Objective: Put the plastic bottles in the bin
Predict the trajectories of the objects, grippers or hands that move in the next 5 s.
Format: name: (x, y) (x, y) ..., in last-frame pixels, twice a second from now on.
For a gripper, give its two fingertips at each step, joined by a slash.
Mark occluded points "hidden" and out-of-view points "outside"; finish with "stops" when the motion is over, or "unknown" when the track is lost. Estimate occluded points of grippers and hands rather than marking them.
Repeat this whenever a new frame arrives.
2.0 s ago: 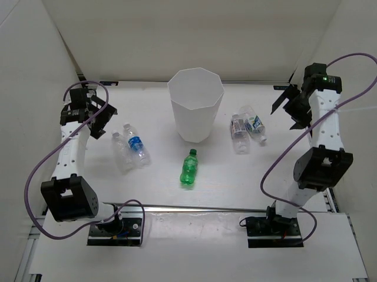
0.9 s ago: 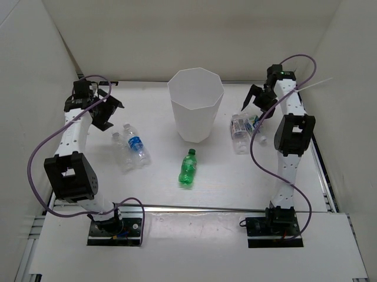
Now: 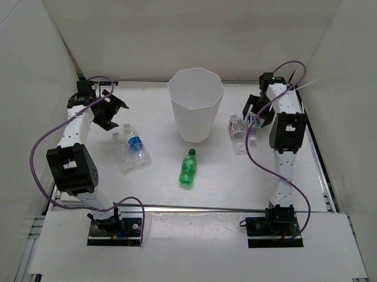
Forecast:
clear bottle with blue-green label: (254, 126) (257, 127) (268, 82) (226, 57) (197, 100) (194, 109) hidden hidden hidden hidden hidden
clear unlabelled bottle: (122, 152) (122, 152) (122, 152) (122, 152) (122, 152) (122, 152) (122, 152) (120, 154) (121, 153) (113, 96) (149, 48)
robot's left gripper: (118, 124)/(127, 108) (116, 125)/(125, 108) (119, 126)/(127, 110) (121, 131)/(129, 114) (116, 130)/(125, 113) (114, 137)/(124, 121) (112, 161)/(123, 146) (116, 166)/(127, 153) (118, 165)/(128, 156) (112, 100)/(120, 89) (162, 58)/(169, 47)
robot's right gripper: (245, 121)/(262, 127) (250, 129)/(261, 134) (259, 80)/(270, 88) (208, 52)/(216, 57) (194, 70)/(207, 76) (226, 48)/(243, 52) (225, 66)/(241, 73) (229, 71)/(244, 77) (233, 78)/(249, 83) (232, 80)/(249, 86) (231, 85)/(247, 91)

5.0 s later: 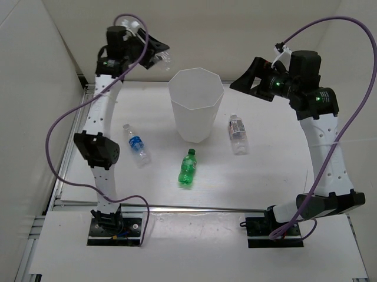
clear unlabelled bottle: (150, 47) (186, 70) (194, 88) (189, 97) (188, 97) (188, 97) (188, 97) (188, 97) (188, 97) (188, 97) (185, 97)
clear bottle with white printed label: (238, 135) (238, 135) (238, 135) (238, 135) (238, 135) (238, 135) (238, 138) (270, 70) (231, 63) (206, 71) (198, 94)
robot's left gripper: (163, 58)/(169, 47) (195, 82)/(203, 74) (193, 84)/(206, 75) (187, 64)/(201, 55) (128, 105)/(145, 93) (123, 129)/(140, 118) (124, 139)/(141, 127) (126, 141)/(142, 129) (125, 136)/(142, 124) (121, 136)/(137, 124) (124, 137)/(140, 125)
robot's right gripper: (231, 85)/(247, 91) (233, 87)/(250, 93) (236, 89)/(255, 95) (248, 93)/(269, 102) (234, 119)/(252, 126) (226, 129)/(243, 135) (230, 141)/(243, 144) (267, 66)/(277, 76) (215, 64)/(223, 70) (197, 67)/(208, 72) (208, 62)/(222, 68)

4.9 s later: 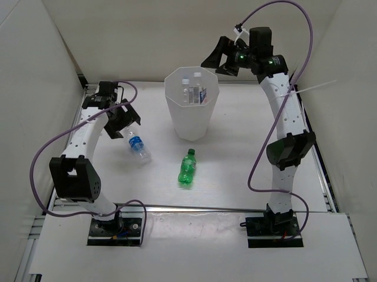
clear bottle with blue label: (137, 146) (137, 146) (138, 146) (137, 126) (149, 65) (167, 60) (184, 86) (185, 86) (185, 86) (185, 86) (184, 79)
robot's left gripper: (123, 136)/(139, 124) (128, 142)/(142, 130) (133, 152)/(146, 144) (132, 130)/(141, 123) (135, 36)/(144, 28) (169, 69)/(180, 66) (170, 72)/(188, 68) (117, 57)/(139, 46) (101, 82)/(122, 70) (102, 93)/(124, 82) (97, 96)/(120, 86)
robot's right gripper: (202, 65)/(215, 70) (235, 51)/(250, 58) (232, 60)/(248, 68) (232, 66)/(247, 73) (231, 70)/(247, 77) (234, 75)/(251, 82) (235, 88)/(252, 96) (212, 144)/(230, 144) (188, 160)/(208, 156) (180, 171)/(201, 171) (182, 170)/(196, 170)

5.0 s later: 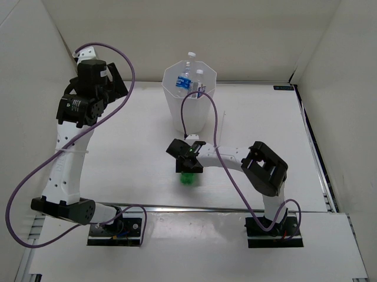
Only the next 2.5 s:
green bottle: (188, 167) (186, 166) (180, 72) (186, 72) (187, 84) (189, 85)
robot's left gripper: (97, 96)/(120, 87) (97, 99)/(120, 90) (96, 101)/(119, 91) (95, 108)/(117, 98) (98, 110)/(120, 101) (98, 108)/(120, 98)
robot's right gripper: (182, 170)/(196, 170) (177, 169)/(190, 167) (167, 82)/(183, 80) (176, 74)/(189, 74) (174, 82)/(193, 81) (217, 37)/(240, 41)

